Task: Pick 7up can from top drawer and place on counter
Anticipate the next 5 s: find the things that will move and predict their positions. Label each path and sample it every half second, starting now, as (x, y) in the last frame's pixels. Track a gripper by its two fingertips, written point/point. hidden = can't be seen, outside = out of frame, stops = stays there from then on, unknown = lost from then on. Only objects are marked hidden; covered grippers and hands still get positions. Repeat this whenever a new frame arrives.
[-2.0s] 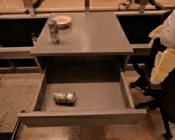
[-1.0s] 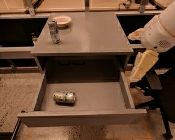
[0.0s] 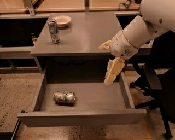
robot gripper with yellow fingers: (107, 84)/(99, 48) (95, 89)/(90, 55) (84, 94)/(81, 63) (79, 97)/(79, 69) (75, 99)/(77, 72) (73, 100)/(75, 75) (66, 105)/(71, 81) (63, 108)/(68, 85) (61, 106)/(65, 87) (61, 103)/(63, 90) (61, 103)/(63, 90)

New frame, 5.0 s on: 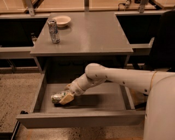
silver and green 7up can: (62, 97) (63, 95) (63, 94) (72, 70) (79, 54) (80, 41) (84, 41) (91, 44) (98, 45) (100, 42) (101, 39)
robot gripper with yellow fingers: (61, 103)/(63, 90) (62, 102)/(64, 89) (62, 100)/(64, 87) (73, 78)/(72, 65) (80, 63)/(80, 48) (81, 50)/(81, 35) (85, 49)/(86, 36) (91, 52)/(93, 39) (99, 52)/(101, 41) (101, 50)/(102, 38) (102, 47)/(103, 36)

